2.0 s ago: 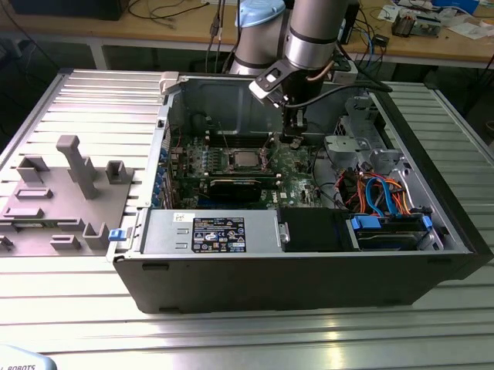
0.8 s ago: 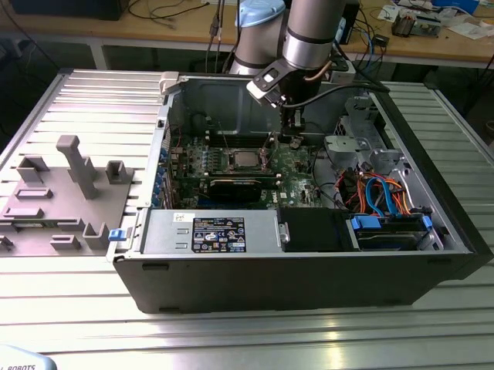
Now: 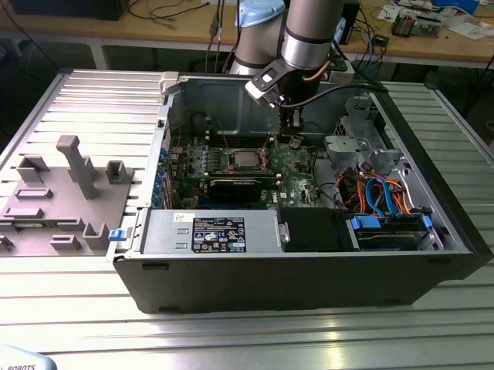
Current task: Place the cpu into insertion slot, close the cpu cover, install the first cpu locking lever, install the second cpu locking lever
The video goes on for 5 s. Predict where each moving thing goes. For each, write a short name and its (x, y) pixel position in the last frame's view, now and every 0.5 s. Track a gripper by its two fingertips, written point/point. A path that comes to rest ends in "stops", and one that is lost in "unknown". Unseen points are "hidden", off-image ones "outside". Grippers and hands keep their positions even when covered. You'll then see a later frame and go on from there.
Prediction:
metal cpu cover: (266, 150) (265, 150) (265, 150) (264, 150) (264, 150) (263, 150) (263, 150) (262, 150) (251, 156) (247, 158) (247, 158)
gripper: (283, 142)/(283, 142) (282, 142)/(282, 142) (281, 142)/(281, 142) (279, 142)/(279, 141) (279, 142)/(278, 142) (278, 142)/(278, 142) (276, 142)/(276, 142) (275, 142)/(275, 142) (273, 142)/(273, 142) stops

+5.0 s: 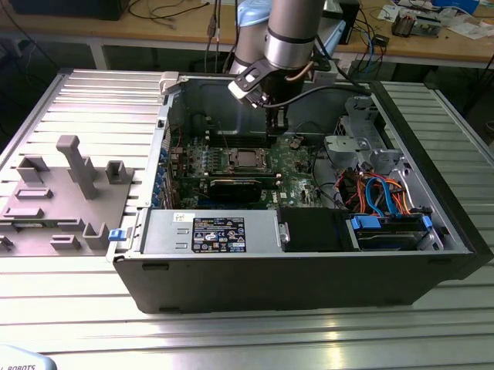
metal cpu locking lever: (262, 154) (261, 154) (260, 154) (259, 154) (257, 154) (256, 155) (255, 155) stops
gripper: (270, 142)/(270, 142) (268, 142)/(268, 142) (266, 142)/(266, 142) (264, 143)/(264, 142) (261, 143)/(261, 143) (259, 144)/(259, 143) (257, 145)/(257, 144) (255, 145)/(255, 145) (253, 146)/(253, 146) (251, 147)/(251, 147) (250, 148)/(250, 148)

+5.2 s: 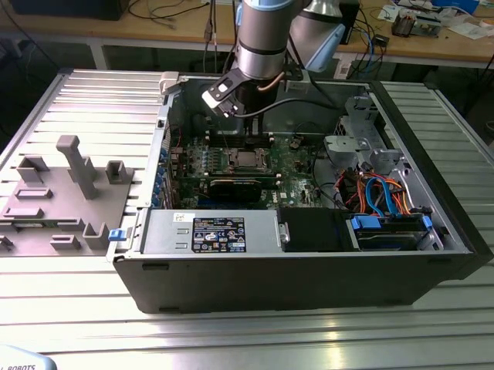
gripper: (249, 148)/(249, 148) (247, 149)/(247, 149) (246, 150)/(246, 150) (244, 151)/(244, 151) (243, 152)/(243, 152) (242, 152)/(242, 152) (240, 153)/(240, 153) (239, 154)/(239, 153) stops

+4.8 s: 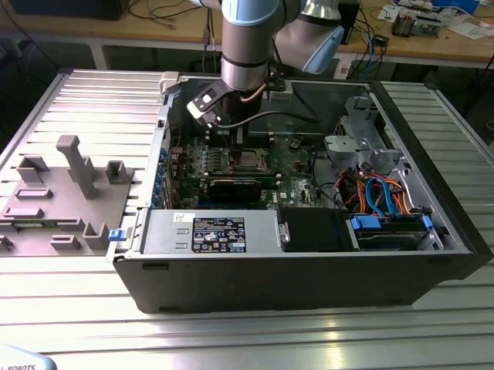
gripper: (236, 155)/(236, 155) (235, 156)/(235, 156) (234, 157)/(234, 156) (233, 157)/(233, 157) (233, 158)/(233, 158) (233, 158)/(233, 158) (236, 155)/(236, 154) (243, 153)/(243, 153) (247, 151)/(247, 151) (248, 147)/(248, 146) (250, 145)/(250, 145)

